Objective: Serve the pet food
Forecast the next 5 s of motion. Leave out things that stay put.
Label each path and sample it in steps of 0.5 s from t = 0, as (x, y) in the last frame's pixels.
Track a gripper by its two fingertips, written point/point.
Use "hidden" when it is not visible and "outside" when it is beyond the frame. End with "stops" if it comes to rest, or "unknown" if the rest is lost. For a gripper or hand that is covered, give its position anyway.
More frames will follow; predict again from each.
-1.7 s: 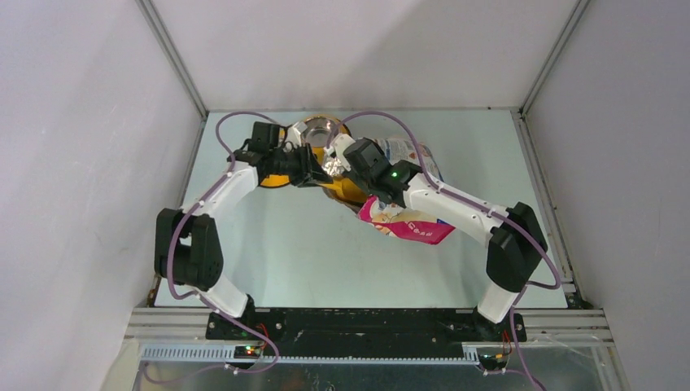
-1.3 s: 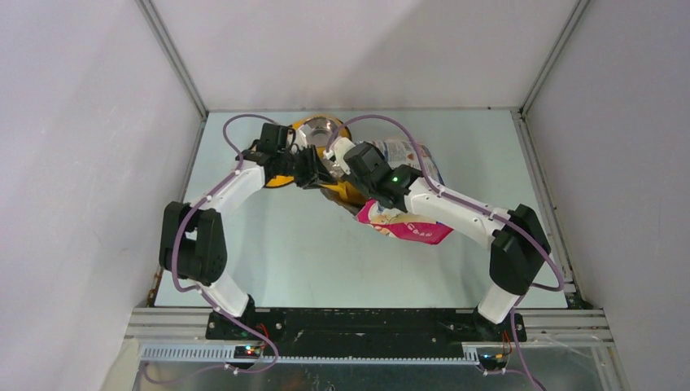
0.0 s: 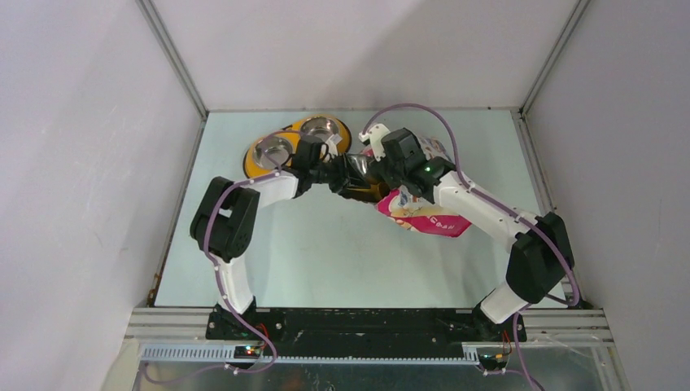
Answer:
yellow scoop: (369, 190) (375, 190) (373, 183) (368, 176) (366, 174) (365, 178) (360, 175) (355, 174) stops
robot's left gripper: (367, 189)/(370, 187) (370, 189)/(372, 186) (356, 179)/(358, 176) (347, 175)/(347, 172) (342, 175)/(342, 171) (340, 180)/(340, 177) (333, 178)/(333, 175) (330, 177)/(329, 174) (331, 177)/(331, 173) (337, 181)/(337, 178) (339, 184)/(339, 180)
robot's right gripper: (389, 172)/(389, 172) (394, 172)/(394, 172) (400, 168)/(400, 168) (401, 167)/(401, 167) (404, 166)/(404, 166) (405, 165)/(405, 165) (406, 165)/(406, 165) (403, 166)/(403, 166) (384, 178)/(384, 178) stops

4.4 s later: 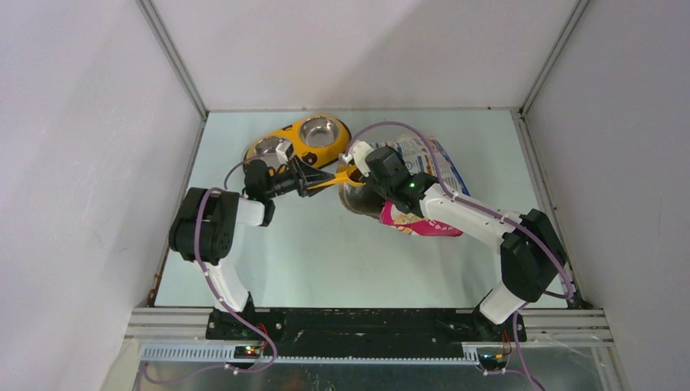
yellow scoop: (347, 176) (350, 172) (353, 169) (349, 163) (342, 160) (341, 160) (339, 155) (326, 148) (311, 148) (299, 150) (288, 140)
robot's left gripper: (335, 179)/(335, 176) (339, 184)/(339, 180) (338, 182)/(337, 178) (322, 170)/(322, 167) (316, 166)/(315, 163) (315, 167)/(314, 163) (314, 164)/(313, 161) (300, 158)/(299, 155) (287, 160)/(287, 156) (277, 162)/(276, 158) (267, 150)/(267, 147)
robot's right gripper: (385, 178)/(385, 178) (380, 182)/(380, 182) (402, 167)/(402, 167) (405, 166)/(405, 166) (408, 165)/(408, 165) (414, 162)/(414, 162) stops

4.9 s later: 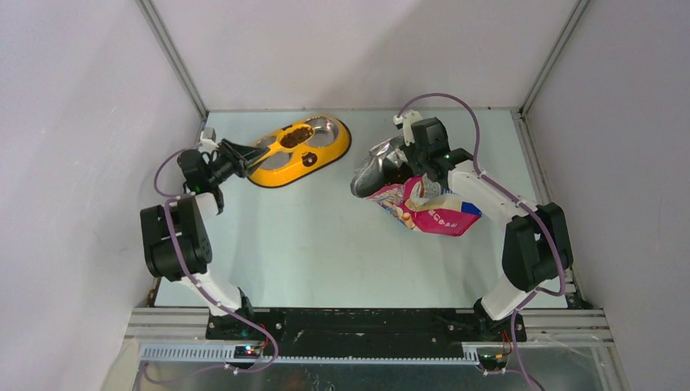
yellow scoop: (288, 140) (286, 137) (289, 136) (295, 137) (299, 138) (301, 136) stops
robot's left gripper: (268, 152)/(268, 149) (268, 149)/(267, 145) (274, 146)/(274, 142) (282, 144)/(283, 140) (284, 143)/(286, 139) (286, 140)/(288, 136) (288, 137)/(292, 134) (292, 129)/(296, 127) stops

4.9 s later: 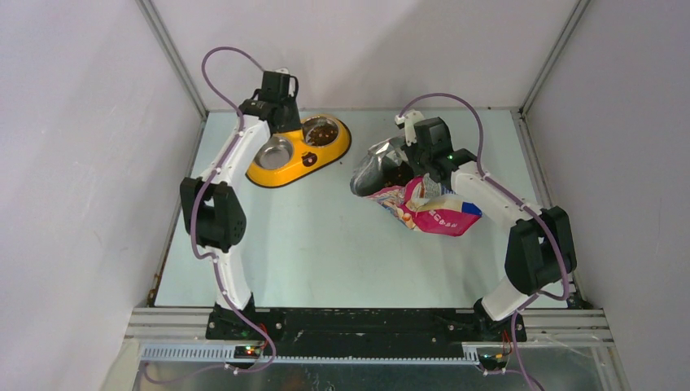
yellow scoop: (301, 132) (308, 129) (323, 124) (336, 129) (347, 151) (360, 172) (368, 178) (375, 183) (387, 184) (402, 189) (411, 191)
pink pet food bag: (417, 190) (417, 190) (417, 190) (417, 190) (417, 190) (417, 190) (418, 190) (418, 189) (422, 187) (432, 185) (439, 183)
robot's left gripper: (292, 127)/(298, 126) (301, 127)/(307, 125) (304, 121)/(308, 118) (319, 135)/(322, 134) (323, 152)/(327, 151) (339, 170)/(343, 170) (353, 167)/(358, 166) (365, 183)/(371, 182) (378, 185)/(383, 184) (395, 195)/(400, 193) (410, 200)/(413, 198)

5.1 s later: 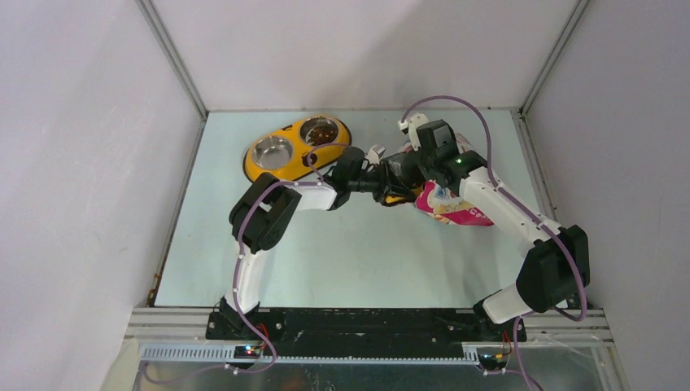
yellow scoop: (413, 191) (415, 189) (412, 182) (408, 176) (402, 178) (397, 180) (396, 181) (397, 183) (395, 186) (395, 181) (395, 175)
robot's left gripper: (412, 199)/(415, 196) (412, 198)/(414, 195) (397, 187)/(399, 184) (389, 179)/(390, 176) (385, 179)/(386, 175) (386, 182)/(387, 178) (386, 185)/(387, 181) (382, 190)/(384, 187) (385, 190)/(386, 187) (382, 188)/(384, 185) (377, 182)/(378, 178)
robot's right gripper: (432, 165)/(432, 165) (438, 160)/(438, 160) (443, 156)/(443, 156) (440, 158)/(440, 158) (434, 160)/(434, 160) (418, 168)/(418, 168) (414, 173)/(414, 173) (425, 164)/(425, 164) (411, 175)/(411, 175) (417, 171)/(417, 171) (425, 165)/(425, 165)

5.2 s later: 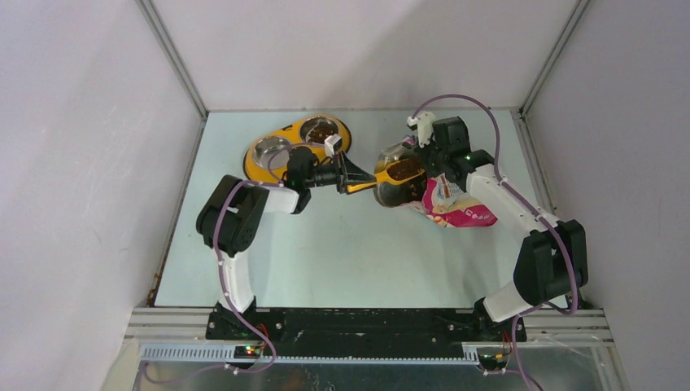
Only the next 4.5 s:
yellow scoop: (395, 173) (392, 174) (387, 175) (375, 169) (358, 163) (338, 155) (315, 147) (294, 144) (278, 146) (265, 151)
robot's left gripper: (375, 182)/(376, 179) (370, 183)/(370, 180) (364, 184)/(364, 181) (351, 180)/(351, 177) (336, 178)/(336, 175) (320, 172)/(320, 169) (297, 164)/(296, 161) (279, 162)/(278, 159) (266, 164)/(266, 161) (256, 169)/(256, 165)

